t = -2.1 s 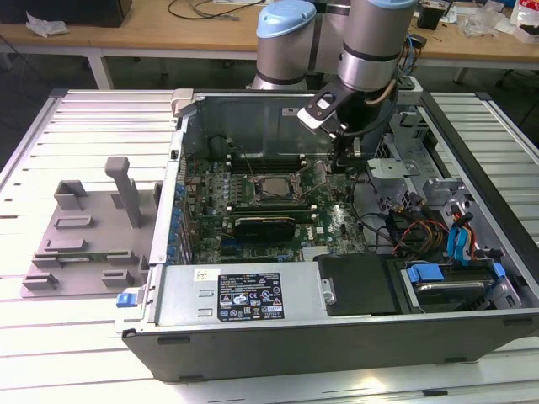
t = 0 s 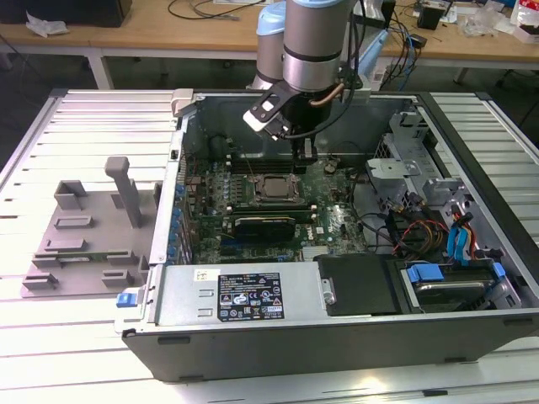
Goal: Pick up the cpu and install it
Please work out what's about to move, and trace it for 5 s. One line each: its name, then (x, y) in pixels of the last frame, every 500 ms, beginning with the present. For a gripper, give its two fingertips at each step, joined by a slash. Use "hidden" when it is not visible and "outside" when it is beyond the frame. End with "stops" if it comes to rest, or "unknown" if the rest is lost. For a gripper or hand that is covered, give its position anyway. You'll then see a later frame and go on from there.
gripper: (299, 173)/(299, 173) (295, 173)/(295, 173) (290, 174)/(290, 174) (282, 176)/(282, 176) stops

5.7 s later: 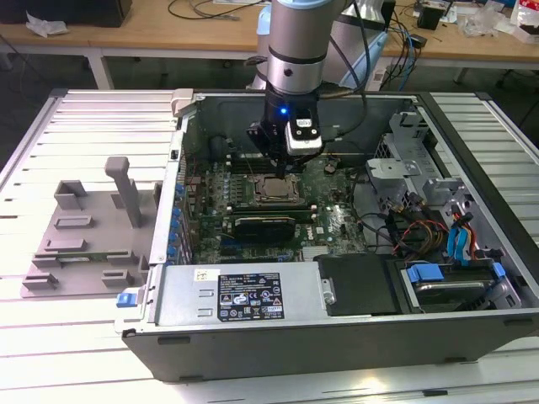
gripper: (282, 177)/(281, 177) (282, 177)/(282, 177) (282, 178)/(282, 178) (283, 178)/(282, 178) (277, 180)/(277, 180) (268, 184)/(268, 184) (263, 188)/(262, 188) stops

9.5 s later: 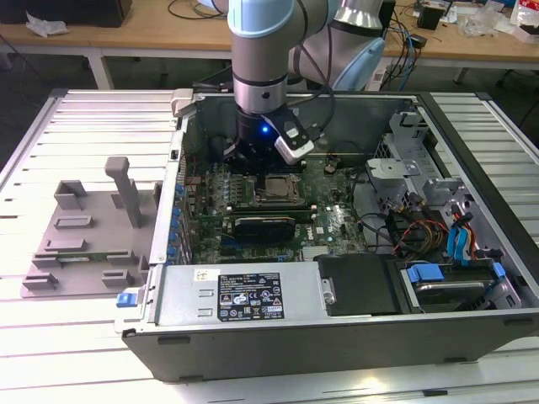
gripper: (261, 188)/(261, 188) (261, 190)/(261, 190) (261, 189)/(261, 190) (261, 187)/(261, 187) (262, 183)/(261, 183) (263, 179)/(262, 179) (278, 179)/(277, 179) stops

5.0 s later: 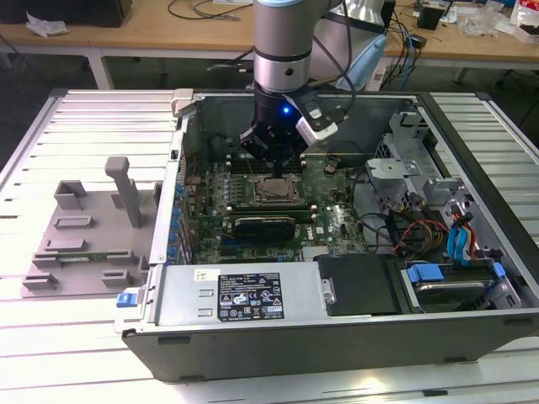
gripper: (277, 176)/(277, 176) (274, 176)/(274, 176) (269, 176)/(269, 176) (264, 176)/(264, 176) (257, 176)/(257, 176) (251, 176)/(251, 177) (243, 177)/(243, 177) (243, 175)/(243, 175) (243, 171)/(243, 171) (239, 171)/(239, 171) (239, 167)/(239, 167)

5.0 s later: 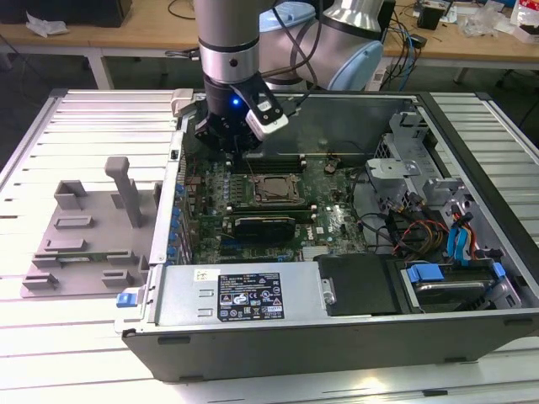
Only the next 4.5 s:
thin metal socket lever: (248, 164) (248, 164) (248, 164) (248, 164) (248, 164) (249, 164) (250, 164) (252, 163) (260, 166) (265, 168)
gripper: (239, 167)/(239, 167) (239, 165)/(239, 165) (238, 165)/(238, 165) (237, 160)/(236, 160) (237, 158)/(236, 158) (238, 158)/(238, 158) (240, 158)/(240, 158) (246, 157)/(245, 157) (254, 157)/(254, 157) (259, 157)/(258, 157)

